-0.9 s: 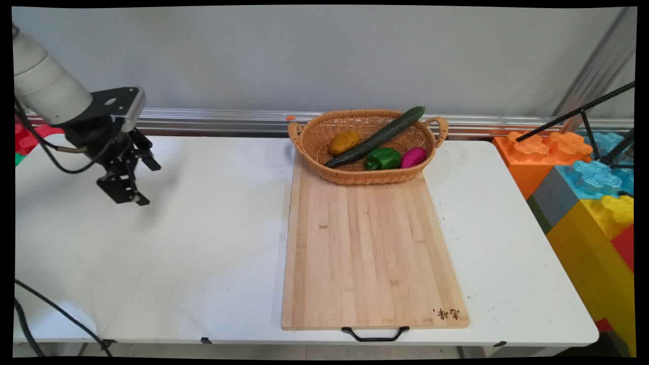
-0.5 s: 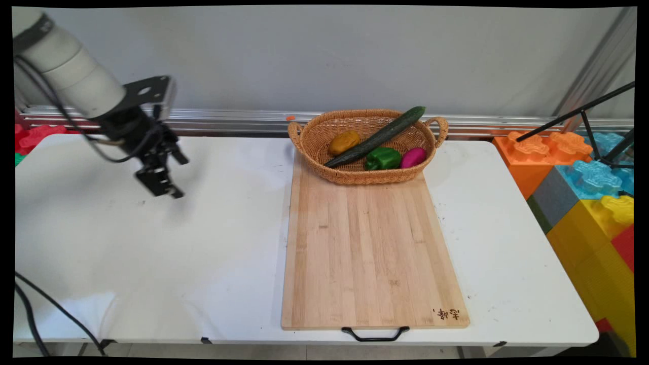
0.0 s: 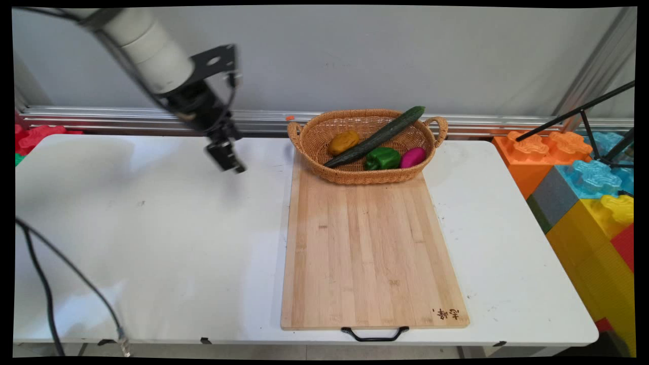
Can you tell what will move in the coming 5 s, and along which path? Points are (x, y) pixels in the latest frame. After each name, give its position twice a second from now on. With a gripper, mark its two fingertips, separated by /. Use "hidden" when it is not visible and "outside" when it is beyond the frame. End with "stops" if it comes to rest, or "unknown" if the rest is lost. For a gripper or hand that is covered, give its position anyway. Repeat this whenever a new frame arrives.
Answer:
yellow-brown potato: (344, 143) (344, 143) (344, 143) (344, 143) (344, 143) (344, 141) (351, 128) (362, 134) (376, 165) (385, 196) (385, 210)
black robot gripper: (241, 170)/(238, 138) (296, 139)/(290, 110) (320, 139)/(313, 114) (341, 141)/(333, 120) (351, 146)/(341, 126) (352, 144)/(344, 131) (358, 133)/(353, 120) (369, 141)/(364, 127) (383, 174)/(377, 157) (390, 206)/(385, 188) (389, 222)/(384, 202)

